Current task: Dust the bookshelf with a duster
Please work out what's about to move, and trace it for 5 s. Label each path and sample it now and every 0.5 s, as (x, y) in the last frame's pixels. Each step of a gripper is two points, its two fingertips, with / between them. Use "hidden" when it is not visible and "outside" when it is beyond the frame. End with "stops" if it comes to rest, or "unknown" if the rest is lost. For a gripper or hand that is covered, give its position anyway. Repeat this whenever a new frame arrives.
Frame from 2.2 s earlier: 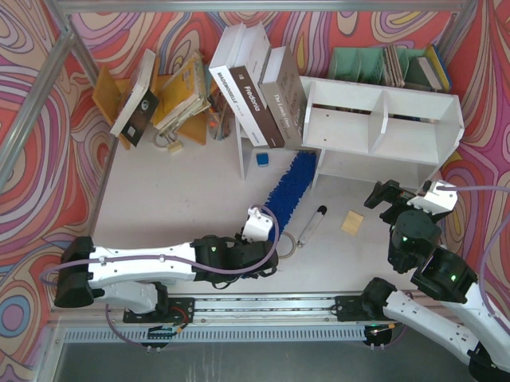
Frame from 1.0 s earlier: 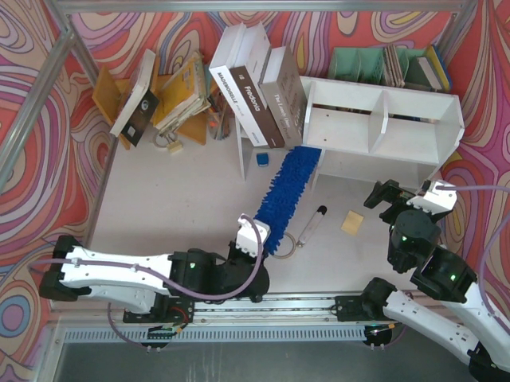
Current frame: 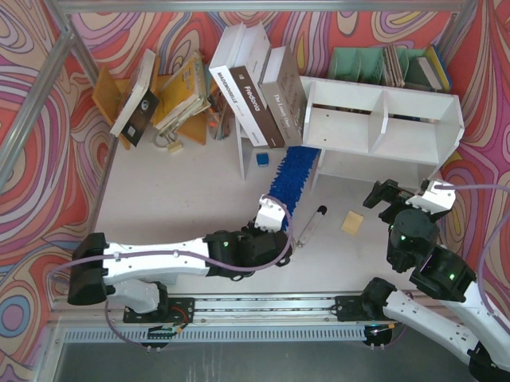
blue fluffy duster: (295, 172) (294, 168) (293, 165) (279, 191) (269, 203) (259, 202) (253, 205) (264, 206) (296, 190) (305, 214) (325, 213)
robot's left gripper: (266, 241)/(274, 244) (279, 215)/(287, 218) (266, 227)/(275, 230) (240, 255)/(248, 259) (223, 265)/(230, 270) (213, 255)/(220, 260) (199, 256)/(205, 262) (196, 256)/(202, 263) (222, 242)/(228, 250) (238, 255)/(243, 262) (248, 254)/(253, 262)
robot's right gripper: (379, 183)/(411, 196) (380, 183)/(412, 197) (379, 183)/(412, 197) (377, 182)/(410, 196) (357, 179)/(385, 194) (315, 181)/(335, 196) (316, 167)/(334, 186) (351, 159)/(369, 182) (365, 159)/(383, 182) (370, 160)/(387, 183) (361, 172)/(378, 195)

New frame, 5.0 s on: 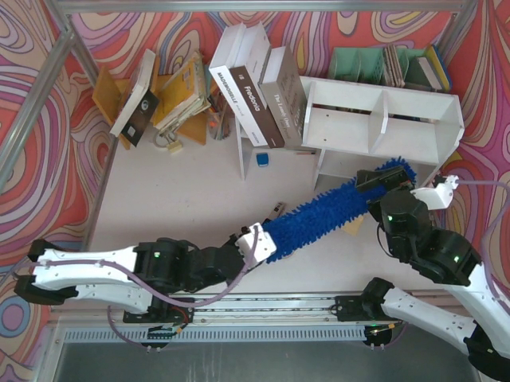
blue fluffy duster: (326, 213) (347, 206) (358, 211) (366, 215) (371, 218) (374, 220) (359, 220) (343, 236) (328, 239) (319, 237) (320, 239)
robot's left gripper: (250, 253)/(255, 262) (269, 241)/(273, 250) (276, 238)/(280, 246) (286, 240)/(289, 249) (288, 242)/(291, 251) (265, 205)/(287, 234) (200, 182)/(235, 199) (143, 188)/(181, 193) (145, 190)/(182, 195) (148, 192)/(185, 196) (156, 192)/(190, 187)
robot's right gripper: (360, 173)/(377, 196) (348, 191)/(362, 215) (353, 192)/(360, 216) (359, 195)/(361, 213) (365, 201)/(364, 206) (370, 203)/(370, 208) (358, 204)/(358, 209) (341, 223)/(341, 227) (327, 226)/(328, 231) (324, 212)/(328, 237) (326, 206)/(342, 226)

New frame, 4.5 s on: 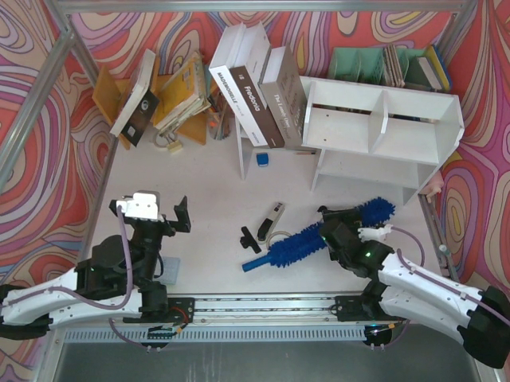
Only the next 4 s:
robot's left gripper: (148, 192)/(185, 196) (155, 192)/(189, 186) (138, 204)/(165, 194) (139, 200)/(166, 193) (144, 194)/(169, 187) stops
robot's right gripper: (324, 212)/(329, 237) (326, 205)/(343, 225) (320, 193)/(349, 195) (321, 196)/(350, 196) (323, 191)/(352, 191) (335, 188)/(363, 191) (337, 185)/(363, 187) (332, 183)/(358, 184) (332, 183)/(358, 184)

